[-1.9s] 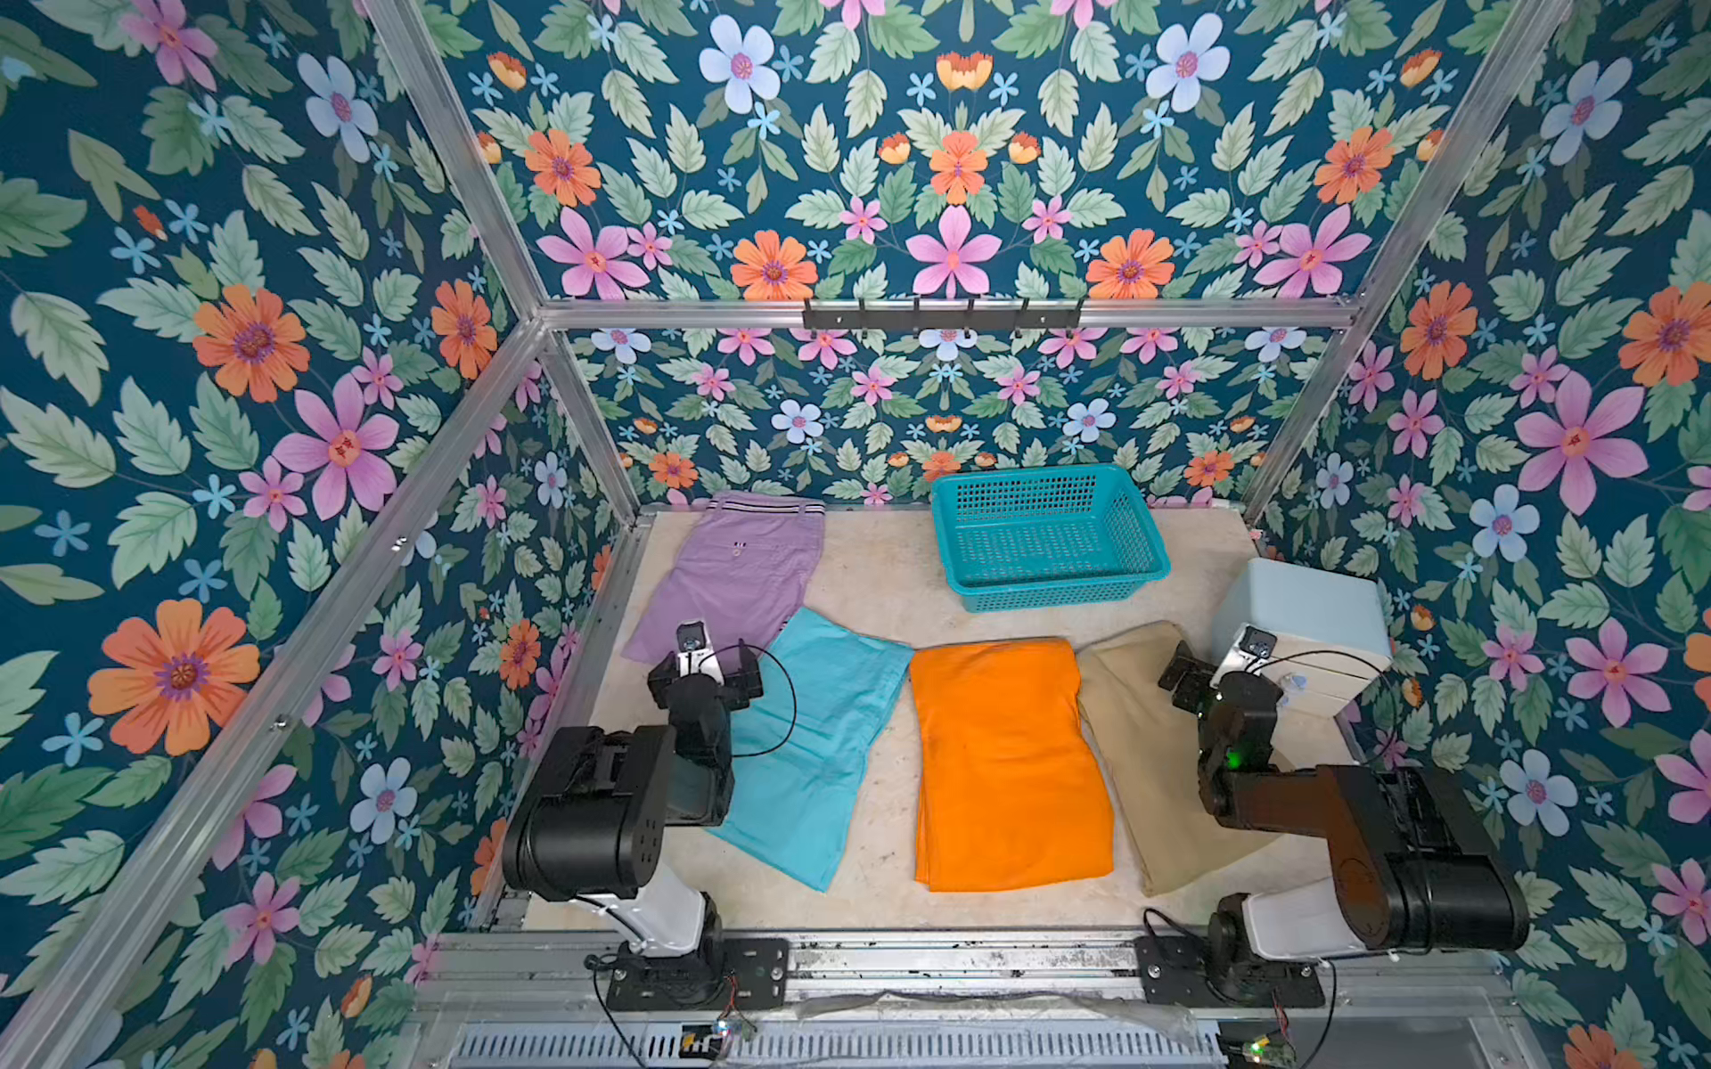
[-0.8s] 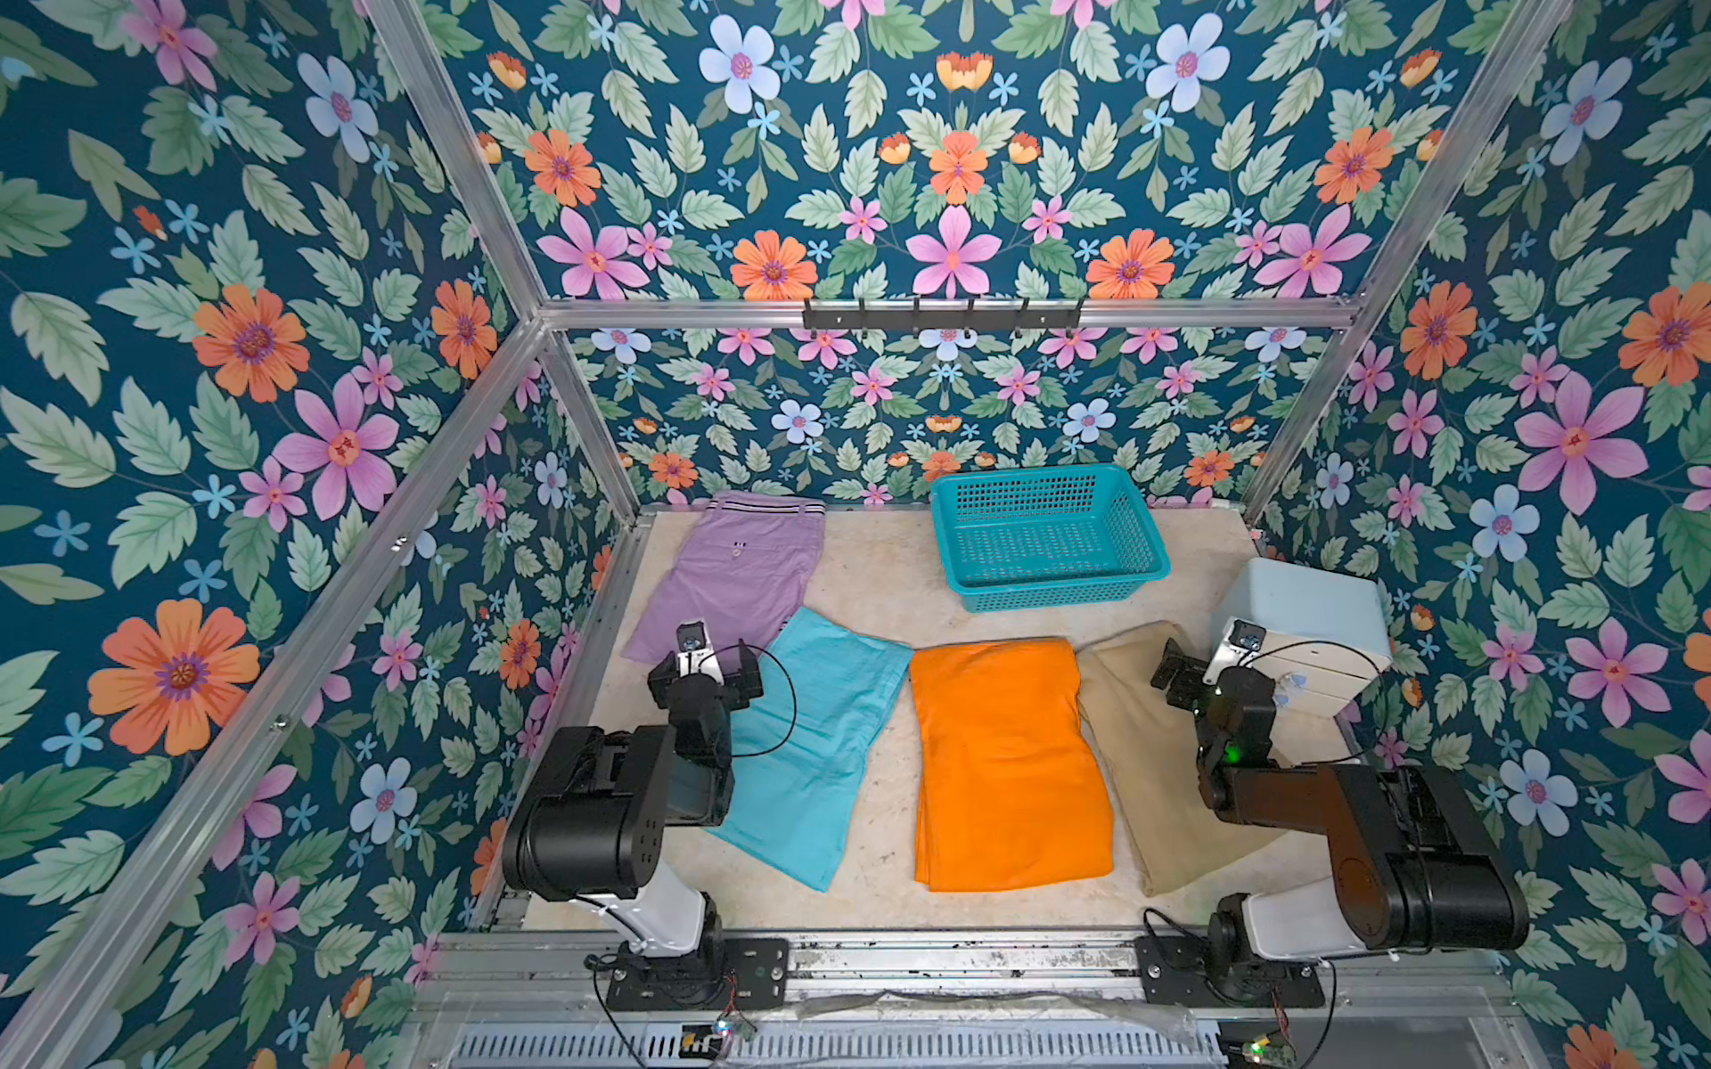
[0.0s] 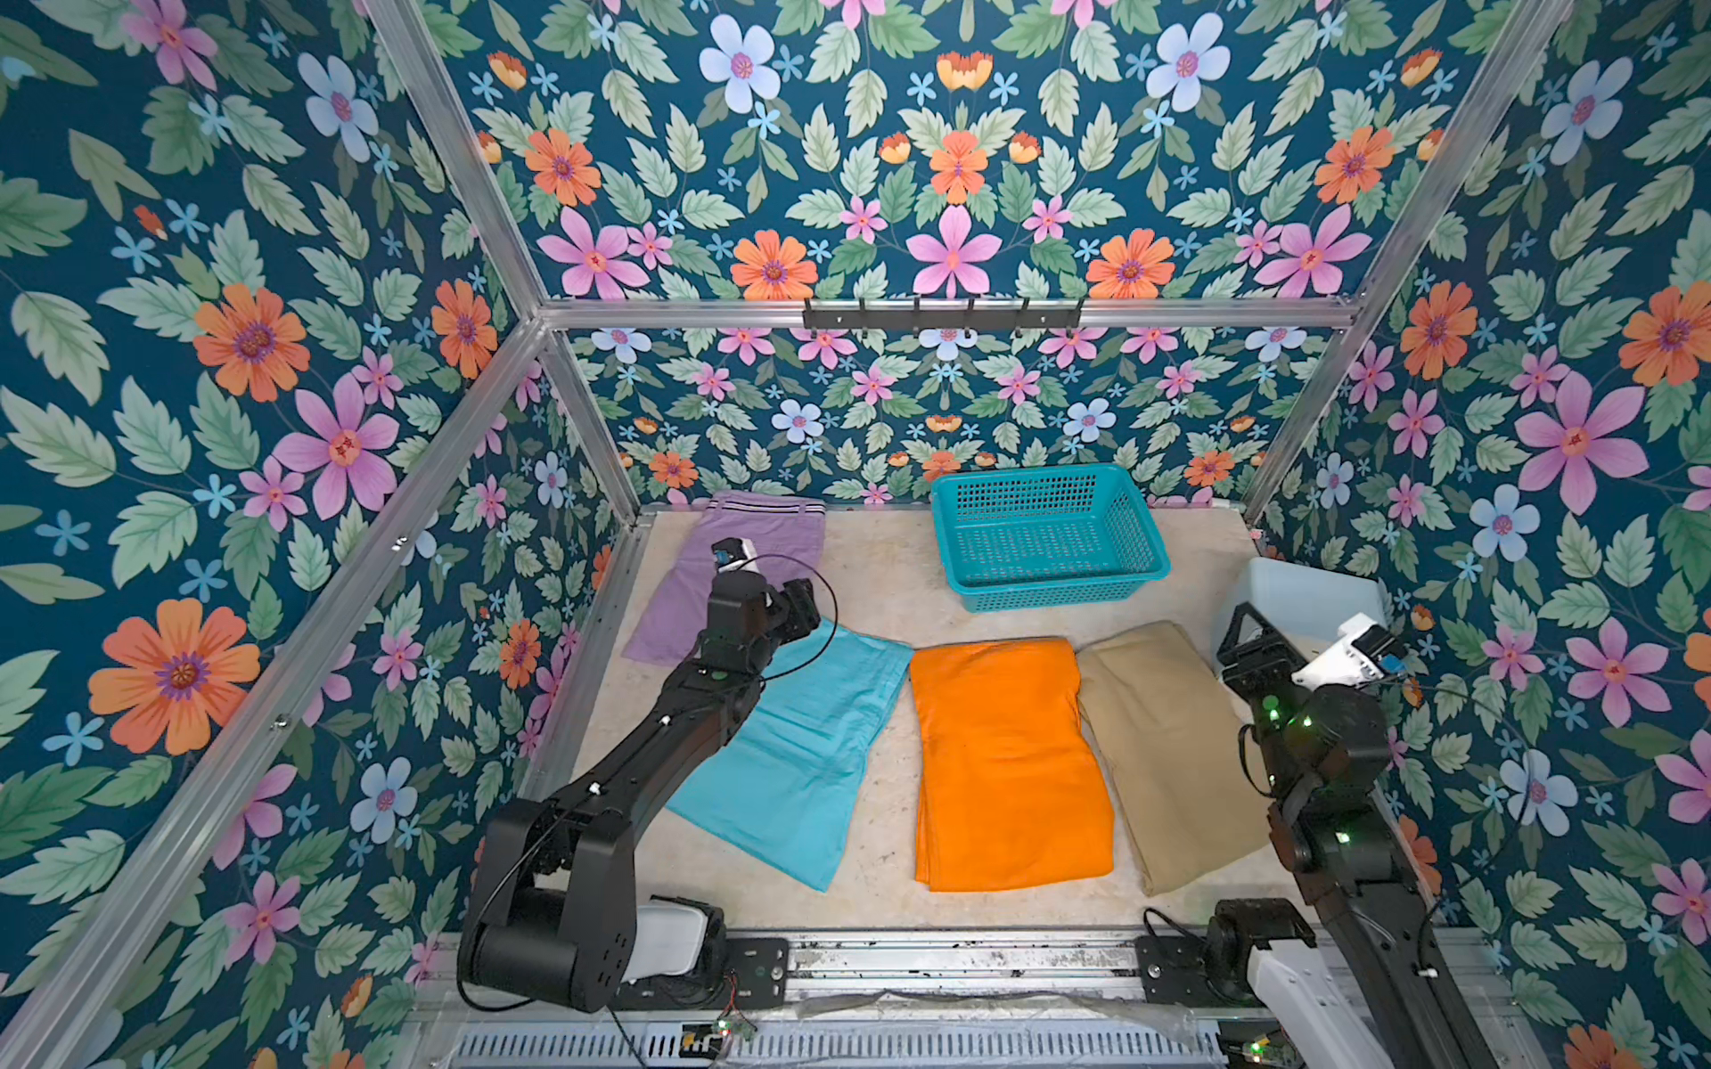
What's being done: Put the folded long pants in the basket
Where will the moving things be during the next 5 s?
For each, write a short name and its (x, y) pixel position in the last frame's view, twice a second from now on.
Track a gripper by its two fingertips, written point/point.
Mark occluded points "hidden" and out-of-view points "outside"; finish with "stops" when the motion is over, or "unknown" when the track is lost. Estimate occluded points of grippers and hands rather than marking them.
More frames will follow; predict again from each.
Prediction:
folded orange pants: (1008, 762) (1008, 762) (1008, 762) (1008, 762) (1013, 758) (1025, 751) (1041, 763) (1044, 770) (1040, 763) (1046, 663) (1038, 565)
robot's left gripper: (768, 599)/(808, 584) (875, 618)/(916, 616) (890, 642)/(928, 643) (891, 646)/(929, 648) (894, 648)/(931, 650) (894, 646)/(931, 649) (930, 664)/(969, 670) (973, 698)/(999, 704) (963, 697)/(968, 697) (953, 630)/(958, 630) (936, 517)/(941, 515)
robot's right gripper: (1241, 606)/(1260, 635) (1102, 784)/(1119, 826) (1037, 826)/(1057, 872) (1029, 843)/(1053, 888) (991, 836)/(1002, 865) (1072, 812)/(1077, 818) (1124, 821)/(1133, 825) (1129, 827)/(1139, 832) (1118, 799)/(1127, 804) (1127, 690)/(1136, 695) (1131, 546)/(1138, 551)

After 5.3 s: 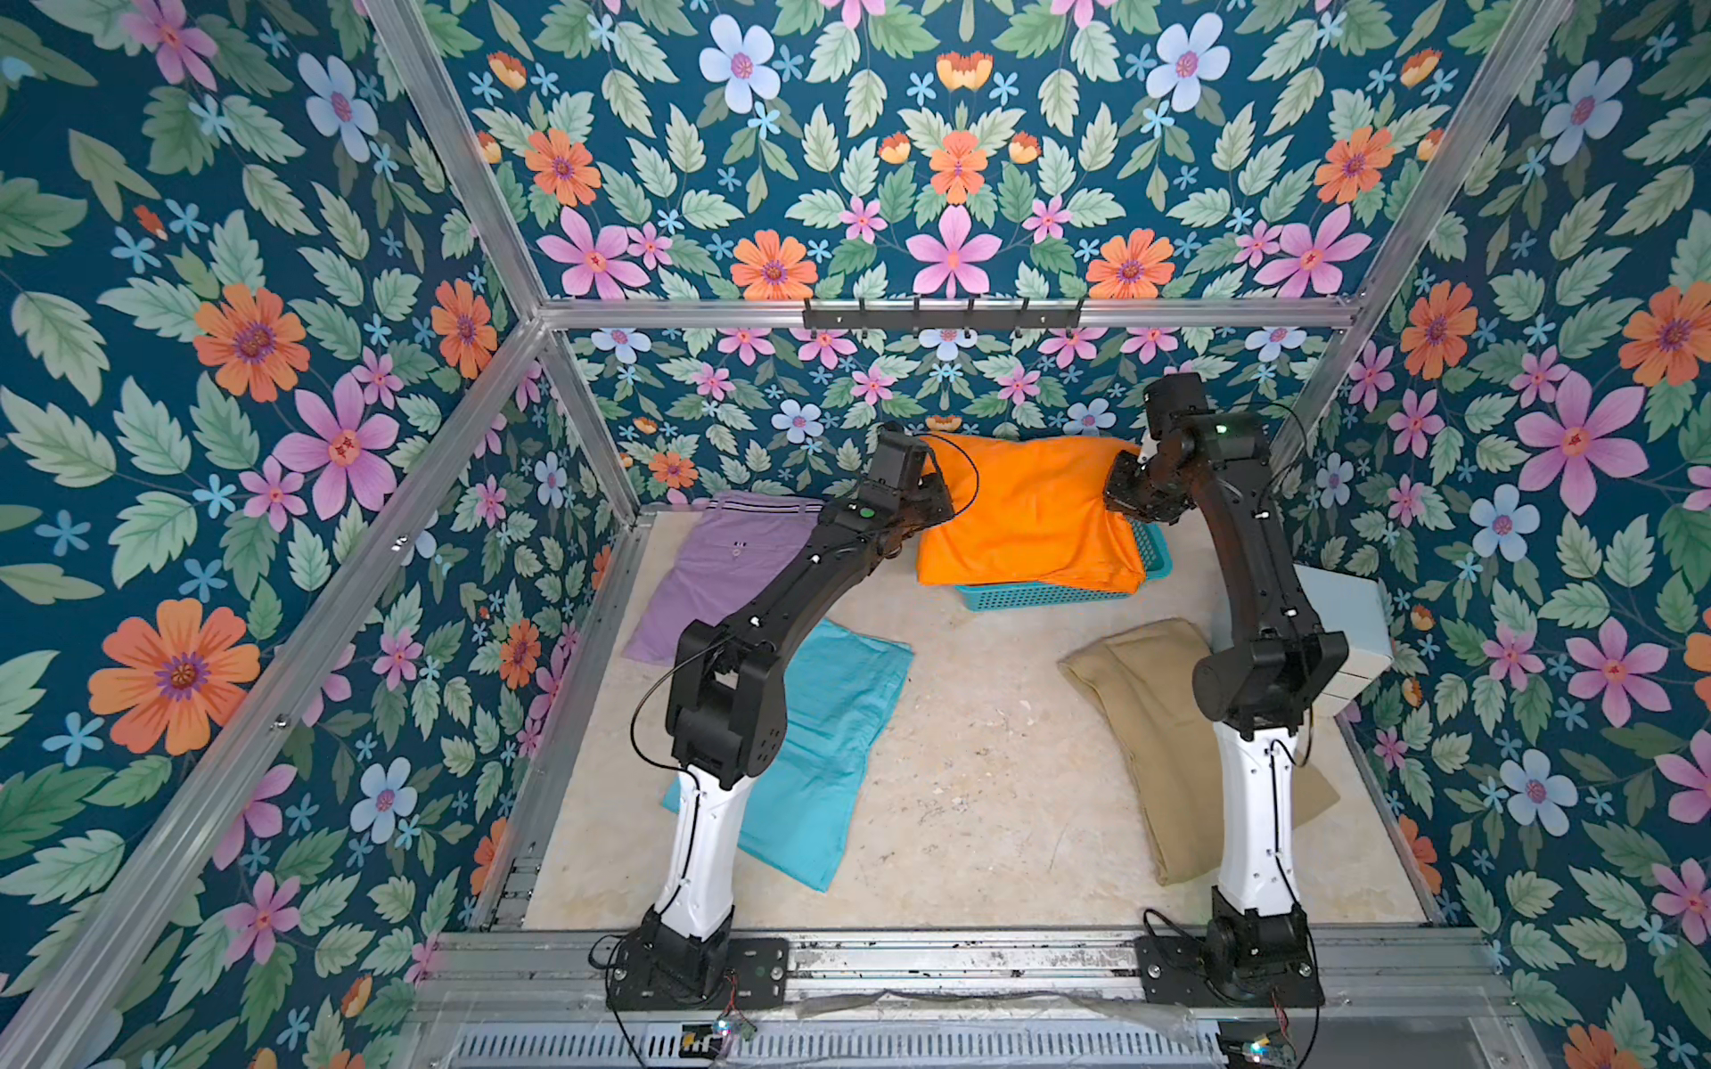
folded orange pants: (1029, 513) (1009, 543) (960, 564) (961, 558) (974, 569) stops
teal plastic basket: (1048, 537) (1034, 543) (997, 559) stops
robot's left gripper: (937, 497)/(943, 496) (943, 518)/(947, 516) (873, 538)/(878, 536) (881, 531)/(885, 528) (893, 555)/(897, 553) (894, 562)/(900, 560) (881, 517)/(908, 509) (919, 561)/(930, 558) (896, 537)/(926, 531) (856, 632)/(892, 624) (850, 649)/(885, 641)
robot's right gripper: (1116, 503)/(1123, 507) (1102, 541)/(1108, 545) (1020, 571)/(1026, 574) (1041, 534)/(1048, 537) (1045, 568)/(1052, 570) (1053, 573)/(1060, 576) (1071, 538)/(1093, 549) (1055, 550)/(1063, 555) (1056, 527)/(1085, 543) (1116, 688)/(1159, 707) (1106, 684)/(1137, 698)

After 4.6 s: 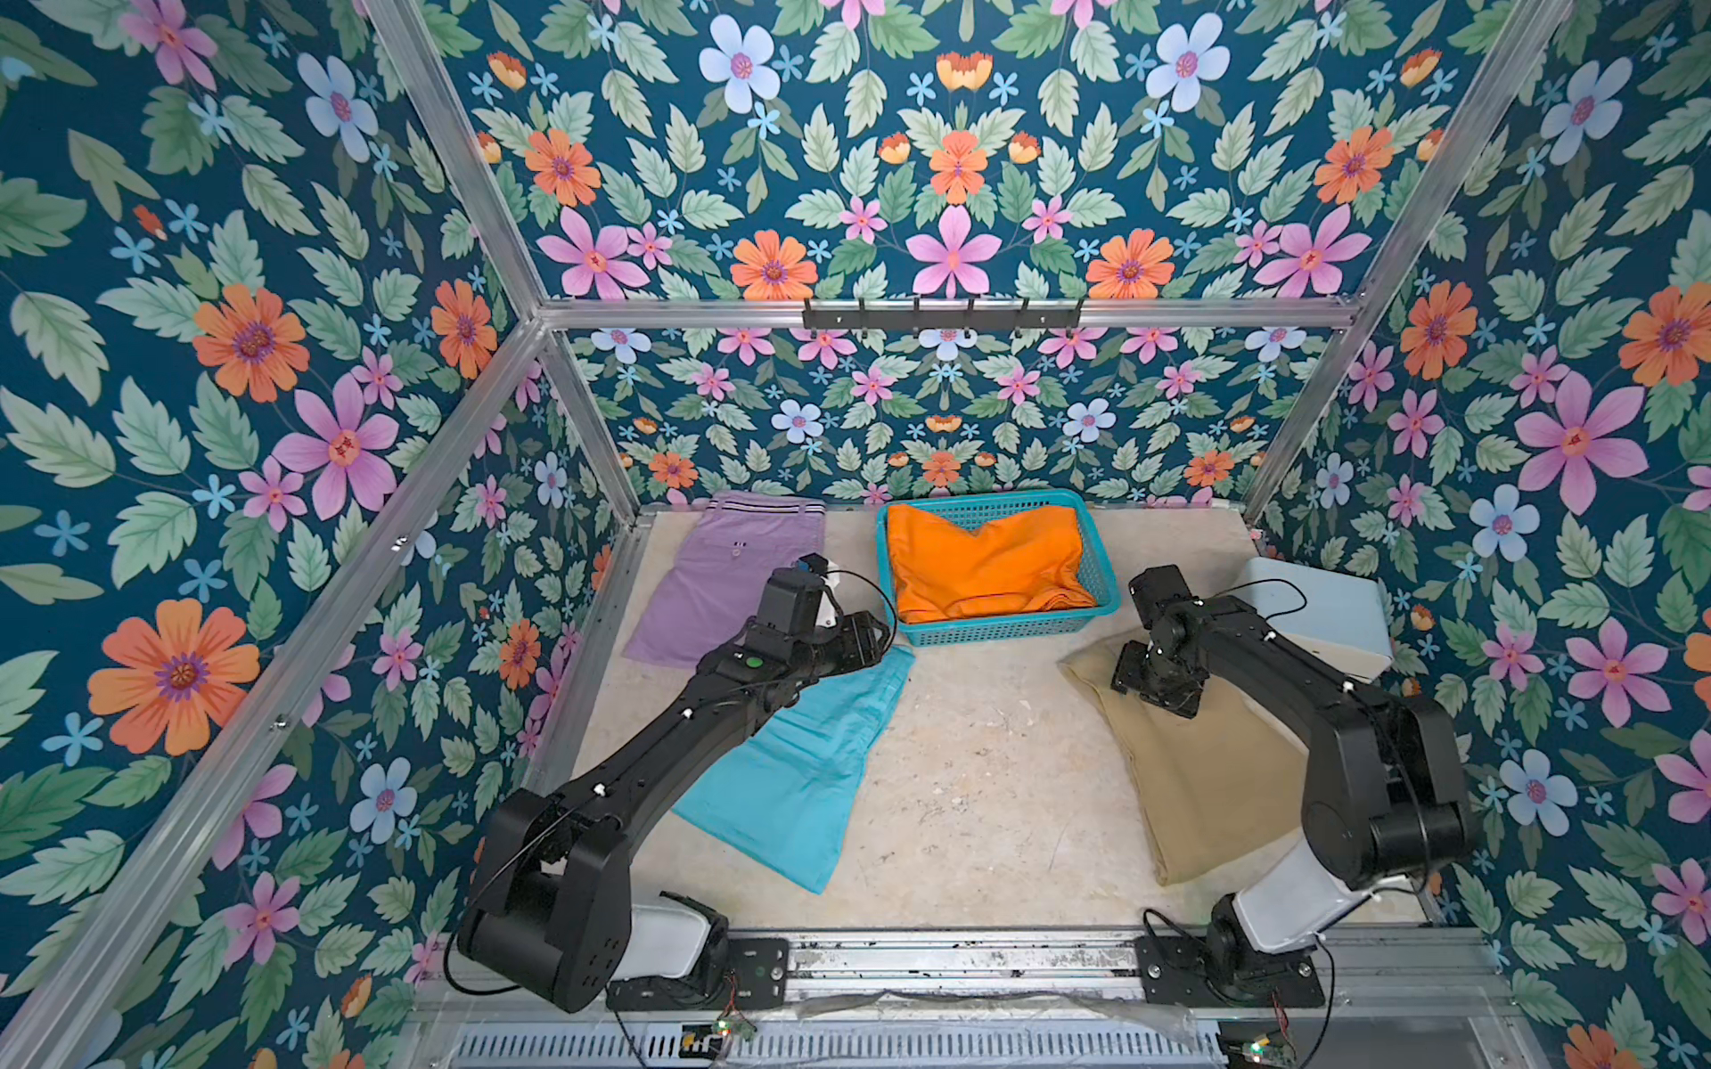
folded orange pants: (987, 564) (979, 561) (933, 552) (914, 548) stops
folded khaki pants: (1192, 746) (1163, 732) (1100, 765) (1038, 776) (1013, 775) (1013, 775) (1029, 771) (1067, 762) (1071, 762) (1069, 763) (1065, 733)
teal plastic basket: (995, 567) (984, 564) (936, 556) (917, 553) stops
robot's left gripper: (854, 641)/(889, 633) (850, 652)/(885, 643) (845, 679)/(880, 671) (879, 723)/(913, 717) (868, 742)/(901, 737) (871, 740)/(900, 735) (870, 741)/(900, 736) (888, 751)/(931, 747) (958, 747)/(990, 744) (978, 746)/(980, 746) (961, 716)/(968, 715)
robot's right gripper: (1123, 688)/(1164, 709) (1082, 689)/(1114, 701) (1007, 772)/(1031, 770) (1016, 751)/(1034, 754) (1025, 715)/(1063, 731) (1110, 781)/(1154, 817) (1093, 790)/(1096, 793) (1154, 771)/(1160, 774) (1153, 773)/(1159, 776) (1148, 773)/(1155, 776) (1142, 734)/(1147, 738)

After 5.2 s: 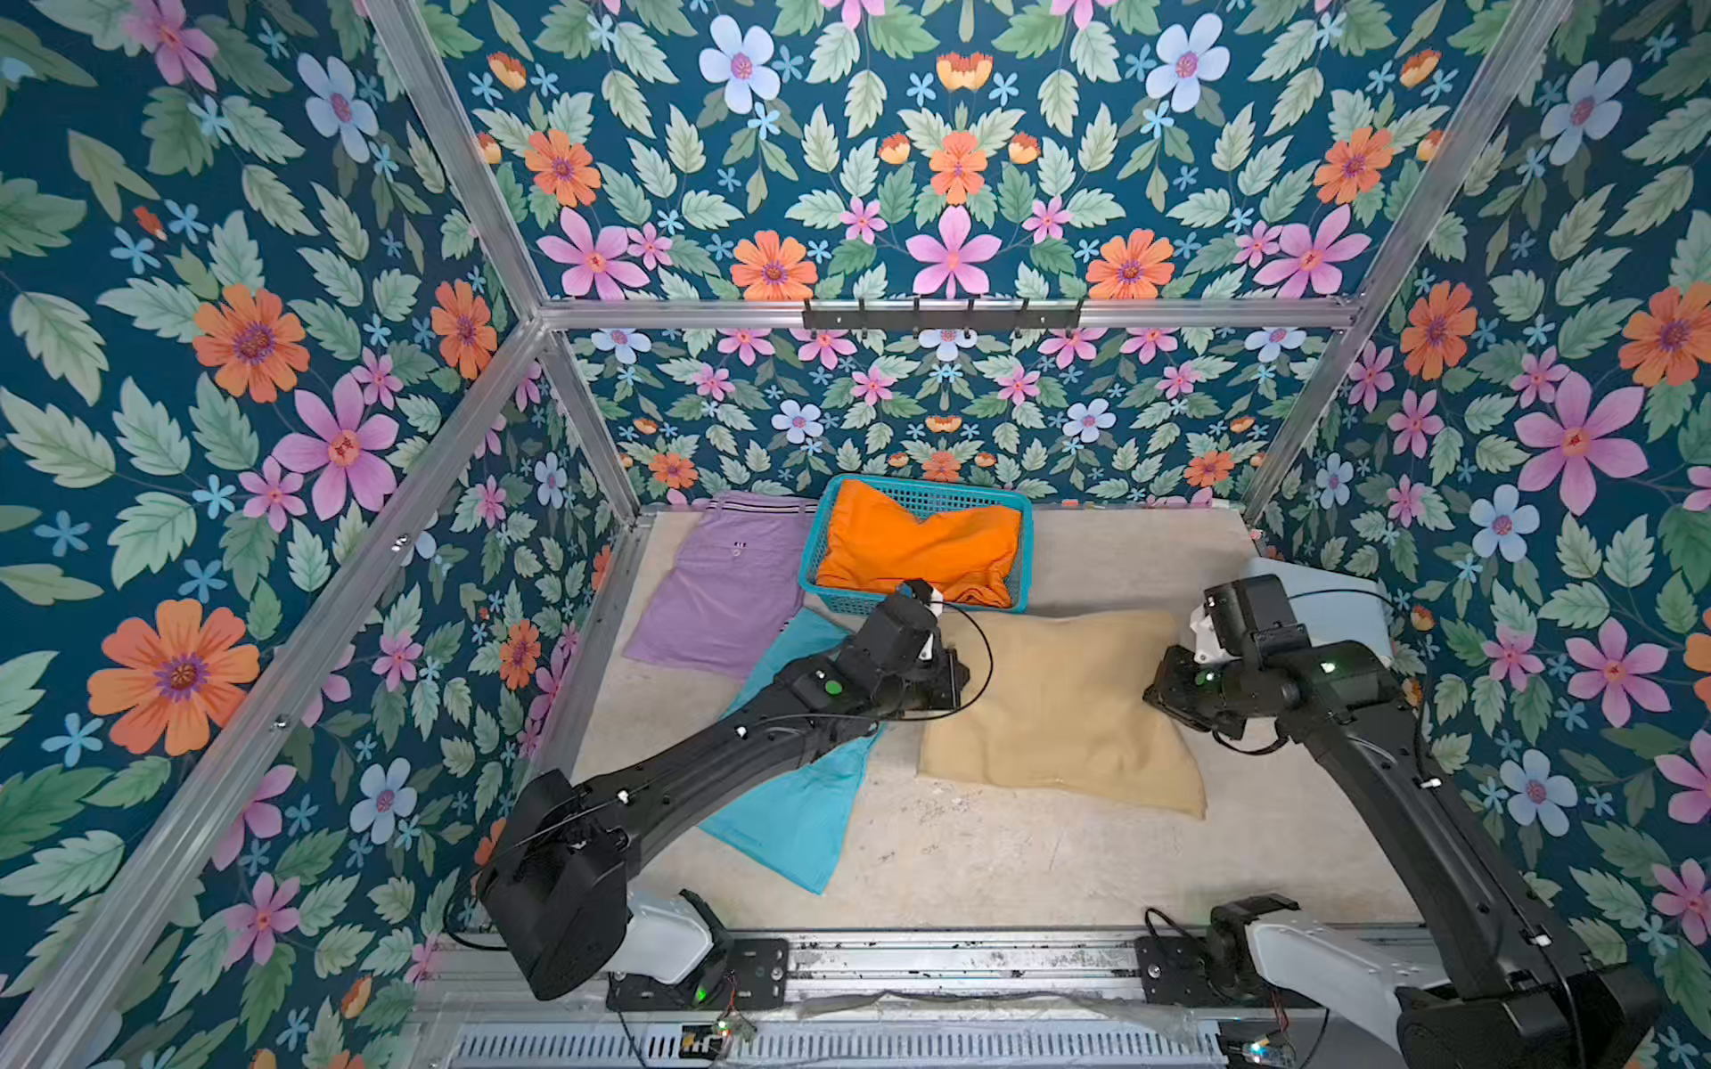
folded khaki pants: (1064, 706) (982, 559) (931, 538) (938, 562) (959, 577) (967, 580) (968, 580) (970, 580) (980, 572) stops
teal plastic basket: (917, 553) (917, 553) (917, 553) (937, 569) (959, 584) (965, 588) (965, 588) (967, 588) (980, 582) stops
robot's left gripper: (958, 675)/(966, 675) (887, 518)/(894, 517) (848, 491)/(854, 490) (853, 535)/(859, 533) (885, 561)/(891, 559) (890, 561)/(896, 560) (852, 510)/(873, 507) (879, 595)/(880, 595) (862, 571)/(892, 565) (764, 645)/(800, 630) (714, 686)/(751, 663)
robot's right gripper: (1147, 694)/(1153, 699) (1076, 543)/(1080, 548) (1004, 514)/(1008, 518) (1010, 564)/(1014, 568) (1051, 583)/(1056, 587) (1053, 594)/(1057, 597) (1077, 542)/(1103, 559) (1063, 543)/(1064, 543) (1073, 517)/(1085, 528) (958, 664)/(988, 679) (852, 742)/(882, 760)

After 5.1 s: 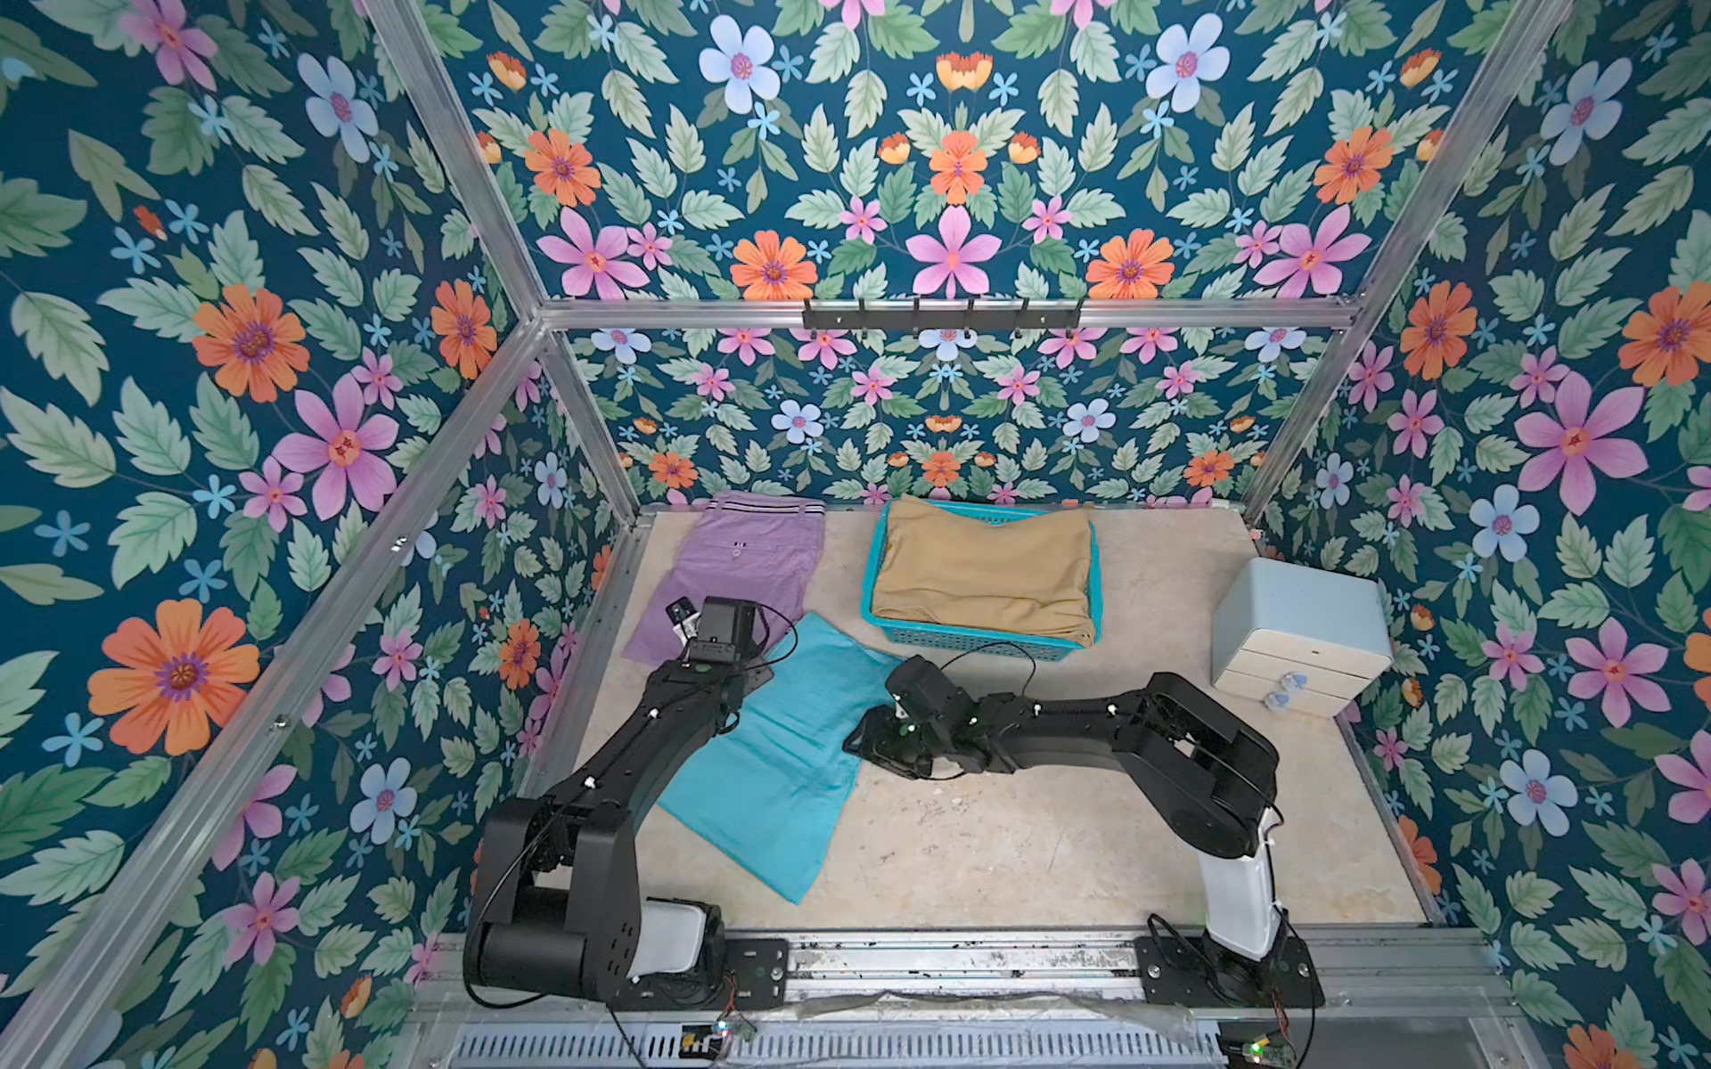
folded khaki pants: (984, 567) (984, 567) (981, 548) (972, 531) stops
folded turquoise pants: (786, 751) (914, 772) (988, 798) (980, 796) (974, 796) (973, 791) (982, 776) (995, 756) (995, 756) (986, 756) (976, 756)
teal plastic basket: (984, 580) (984, 580) (982, 560) (975, 546) stops
robot's left gripper: (713, 685)/(749, 662) (752, 701)/(785, 678) (818, 765)/(852, 749) (815, 704)/(853, 692) (884, 713)/(912, 708) (857, 716)/(893, 712) (839, 726)/(885, 722) (851, 737)/(887, 734) (868, 730)/(883, 728) (866, 738)/(868, 738) (851, 745)/(854, 744)
robot's right gripper: (848, 743)/(873, 759) (975, 752)/(989, 761) (1019, 690)/(1039, 703) (971, 661)/(1005, 672) (1077, 791)/(1111, 814) (1095, 833)/(1107, 843) (1112, 695)/(1134, 717) (1103, 749)/(1131, 779) (1098, 760)/(1123, 789) (1096, 758)/(1122, 788) (1059, 756)/(1080, 780)

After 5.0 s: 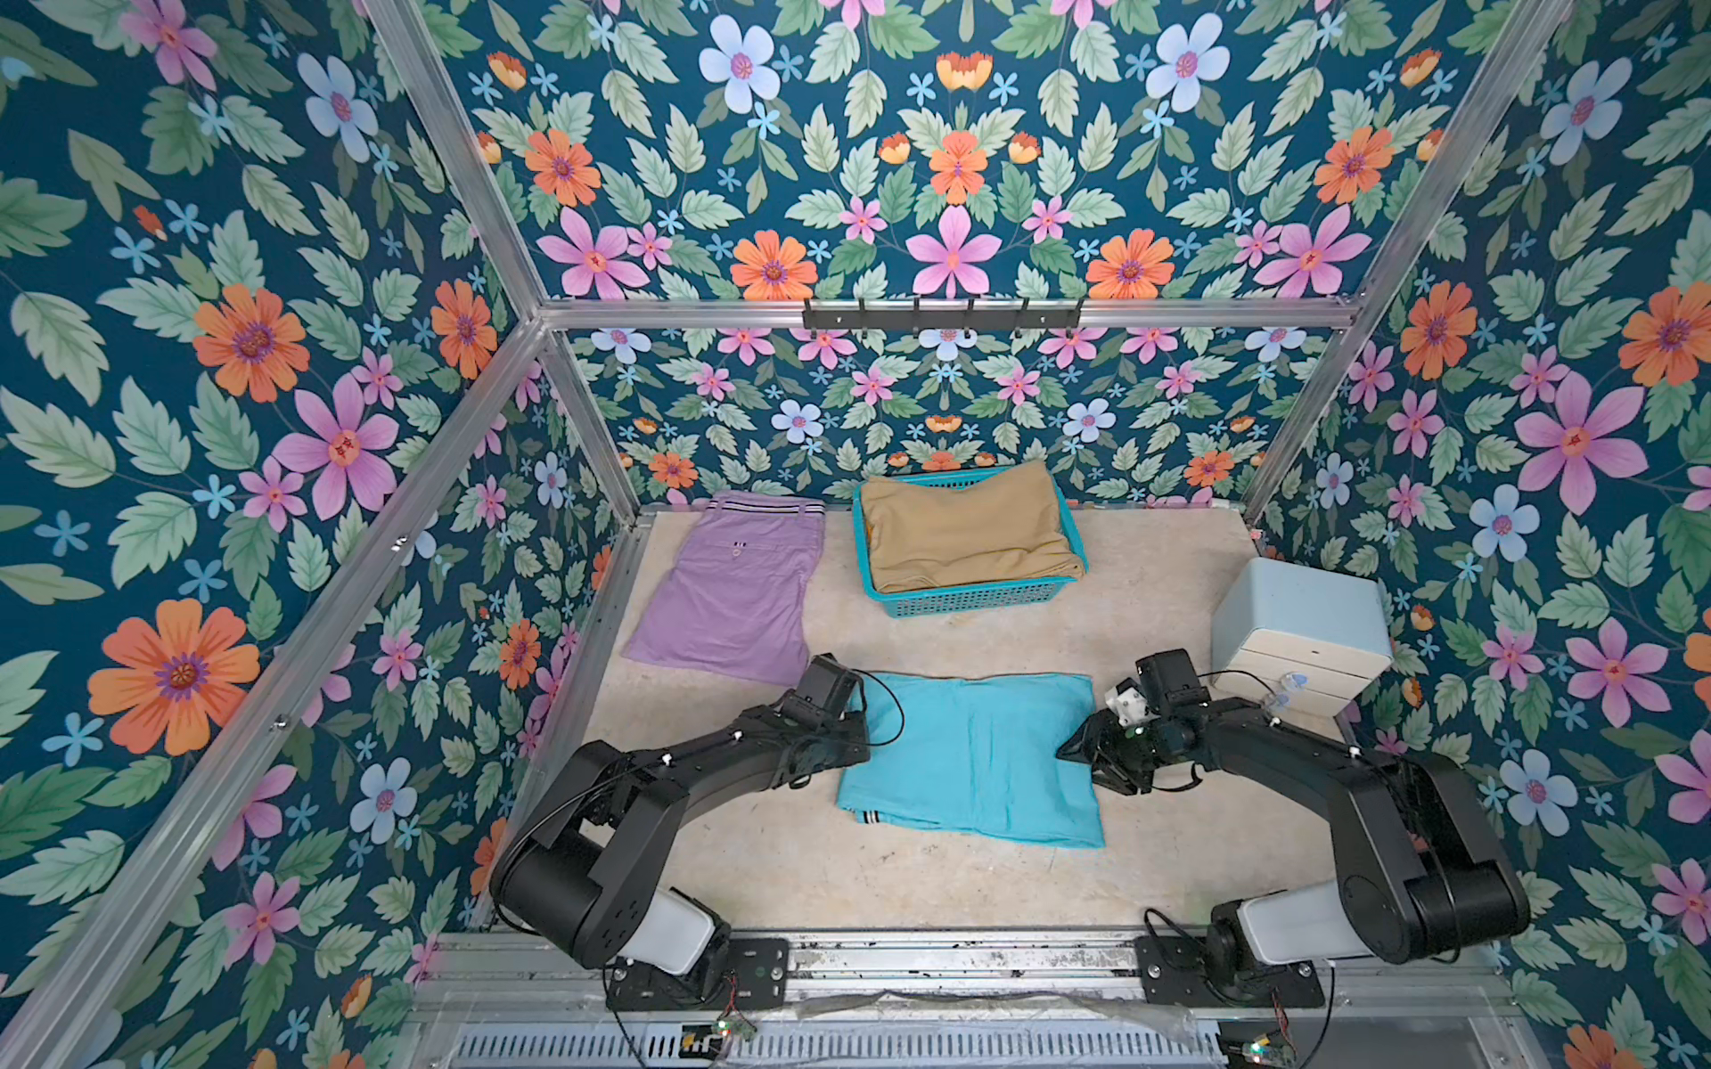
folded turquoise pants: (976, 756) (977, 751) (985, 736) (992, 703) (981, 534) (973, 510) (968, 524) stops
robot's left gripper: (851, 745)/(854, 744) (850, 742)/(853, 742) (856, 733)/(859, 732) (859, 680)/(862, 680) (861, 517)/(864, 516) (860, 503)/(862, 502) (856, 516)/(858, 515) (859, 527)/(861, 526) (861, 530)/(867, 527) (761, 528)/(796, 508) (733, 639)/(763, 621)
robot's right gripper: (1059, 756)/(1080, 780) (1072, 760)/(1073, 761) (1081, 752)/(1084, 755) (1094, 701)/(1097, 705) (1080, 527)/(1083, 530) (1065, 493)/(1068, 496) (1051, 507)/(1053, 510) (1053, 511)/(1055, 514) (1054, 509)/(1059, 517) (1081, 482)/(1104, 510) (1065, 599)/(1087, 621)

